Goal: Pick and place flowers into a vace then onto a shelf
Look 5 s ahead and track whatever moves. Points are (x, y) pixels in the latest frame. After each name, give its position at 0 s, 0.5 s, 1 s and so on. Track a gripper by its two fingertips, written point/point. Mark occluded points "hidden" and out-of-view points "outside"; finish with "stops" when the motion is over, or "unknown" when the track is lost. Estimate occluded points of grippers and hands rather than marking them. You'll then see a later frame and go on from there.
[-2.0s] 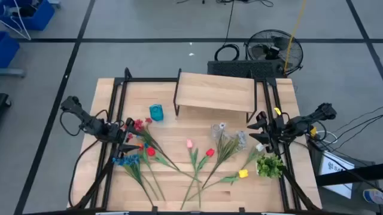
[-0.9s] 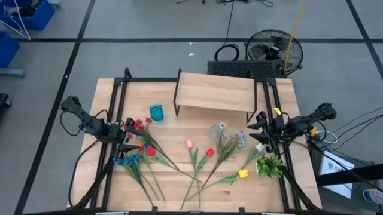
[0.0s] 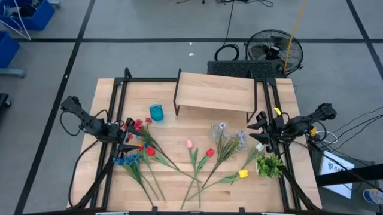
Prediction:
clear glass vase: (217, 132) (217, 132) (217, 132) (217, 132) (217, 132) (217, 132) (217, 132) (217, 132) (217, 132) (214, 131) (217, 122)
robot's left gripper: (144, 137)/(141, 148) (145, 134)/(142, 145) (144, 132)/(141, 143) (137, 125)/(133, 135) (131, 102)/(131, 107) (117, 87)/(117, 95) (129, 86)/(133, 98) (149, 92)/(151, 106) (168, 102)/(170, 115) (168, 97)/(171, 109) (168, 95)/(171, 107)
robot's right gripper: (247, 136)/(246, 129) (248, 135)/(245, 129) (250, 122)/(249, 117) (247, 123)/(246, 119) (250, 120)/(249, 116) (259, 110)/(258, 104) (224, 106)/(226, 100) (217, 132)/(218, 126) (216, 135)/(217, 128) (215, 131)/(215, 129) (217, 115)/(217, 114)

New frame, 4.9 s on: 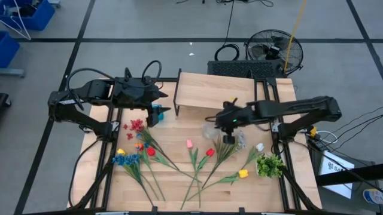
blue glass vase: (156, 113) (156, 113) (156, 113) (156, 113) (156, 113) (156, 113) (156, 113) (156, 113) (156, 112) (165, 109) (182, 99)
clear glass vase: (211, 130) (231, 102) (241, 93) stops
robot's left gripper: (168, 96)/(171, 108) (168, 95)/(171, 106) (168, 95)/(171, 106) (168, 95)/(171, 106) (150, 98)/(155, 108) (150, 111)/(155, 119) (152, 106)/(157, 114) (153, 106)/(158, 114) (156, 110)/(157, 112) (153, 116)/(154, 118) (182, 95)/(182, 97)
robot's right gripper: (215, 126)/(215, 124) (237, 84)/(238, 82) (243, 89)/(243, 88) (241, 91)/(242, 87) (243, 90)/(245, 83) (240, 95)/(241, 88) (238, 82)/(240, 75) (236, 90)/(238, 83) stops

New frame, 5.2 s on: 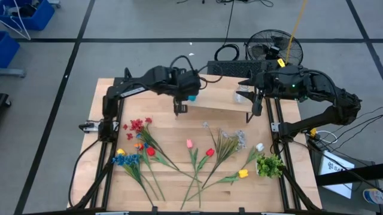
blue flower bunch: (133, 172) (133, 172) (133, 172) (133, 172) (133, 172) (133, 172) (133, 172) (134, 171) (135, 170) (141, 152) (157, 107)
robot's left gripper: (186, 92)/(186, 94) (187, 89)/(187, 92) (186, 81)/(185, 86) (191, 80)/(190, 84) (194, 82)/(194, 87) (167, 98)/(170, 101) (146, 143)/(151, 143) (133, 169)/(137, 168) (131, 164)/(135, 163) (146, 169)/(146, 169) (160, 135)/(160, 135)
robot's right gripper: (237, 91)/(239, 84) (236, 92)/(238, 84) (236, 92)/(238, 84) (236, 92)/(238, 84) (236, 92)/(238, 84) (236, 92)/(238, 85) (238, 95)/(240, 88) (232, 99)/(234, 92) (232, 99)/(234, 92) (230, 97)/(232, 90) (229, 96)/(232, 89)

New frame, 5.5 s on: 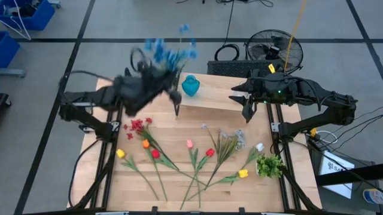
blue flower bunch: (172, 62) (181, 57) (190, 52) (194, 54) (193, 61) (189, 58) stops
red tulip: (198, 173) (198, 173) (198, 173) (198, 173) (198, 173) (198, 173) (198, 173) (198, 173) (198, 173) (196, 176) (194, 181)
yellow tulip: (222, 182) (222, 182) (222, 182) (222, 182) (222, 182) (222, 182) (222, 182) (222, 182) (222, 182) (223, 185) (225, 190)
robot's left gripper: (179, 66)/(180, 66) (195, 43)/(195, 44) (194, 51)/(195, 51) (195, 55)/(199, 58) (192, 56)/(199, 64) (174, 68)/(181, 76) (173, 77)/(179, 86) stops
robot's right gripper: (229, 96)/(232, 89) (229, 96)/(232, 89) (229, 96)/(232, 89) (229, 96)/(232, 89) (230, 96)/(232, 90) (228, 126)/(228, 120) (228, 143)/(232, 142) (233, 139)/(237, 139) (231, 135)/(235, 135) (224, 140)/(224, 140) (227, 130)/(227, 129)

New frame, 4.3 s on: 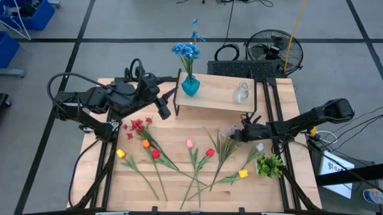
white flower bunch: (224, 150) (219, 156) (238, 122) (257, 87) (276, 53) (270, 64) (264, 75) (258, 80) (253, 86) (252, 84) (251, 82)
red tulip: (198, 173) (194, 181) (195, 182) stops
yellow tulip: (222, 182) (226, 191) (224, 189) (223, 187) stops
robot's left gripper: (172, 77)/(178, 87) (172, 78)/(178, 87) (172, 77)/(178, 86) (172, 77)/(178, 86) (172, 77)/(178, 86) (172, 77)/(178, 86) (172, 78)/(178, 87) (172, 79)/(178, 88) (172, 83)/(178, 92) stops
robot's right gripper: (228, 136)/(229, 136) (223, 143)/(223, 143) (249, 82)/(249, 82) (279, 54)/(279, 54) (286, 47)/(286, 47) (285, 53)/(285, 53) (273, 65)/(275, 64) (266, 69)/(274, 65) (262, 73)/(272, 67) (262, 75)/(272, 70) (259, 80)/(269, 75)

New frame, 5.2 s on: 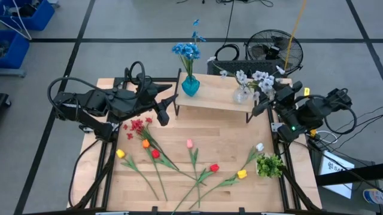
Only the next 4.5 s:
red flower bunch: (148, 139) (148, 139) (148, 139) (148, 139) (148, 139) (149, 139) (151, 139) (153, 130) (161, 85) (176, 57)
robot's left gripper: (172, 85)/(178, 94) (172, 85)/(178, 94) (172, 85)/(178, 94) (173, 96)/(178, 105) (156, 126)/(164, 129) (138, 142)/(146, 142) (137, 132)/(143, 129) (157, 121)/(157, 121) (164, 79)/(164, 79) (177, 50)/(178, 50)
robot's right gripper: (256, 83)/(266, 78) (255, 88)/(264, 82) (257, 96)/(266, 87) (261, 106)/(268, 96) (263, 136)/(268, 122) (266, 143)/(270, 129) (266, 143)/(270, 129) (265, 140)/(268, 126) stops

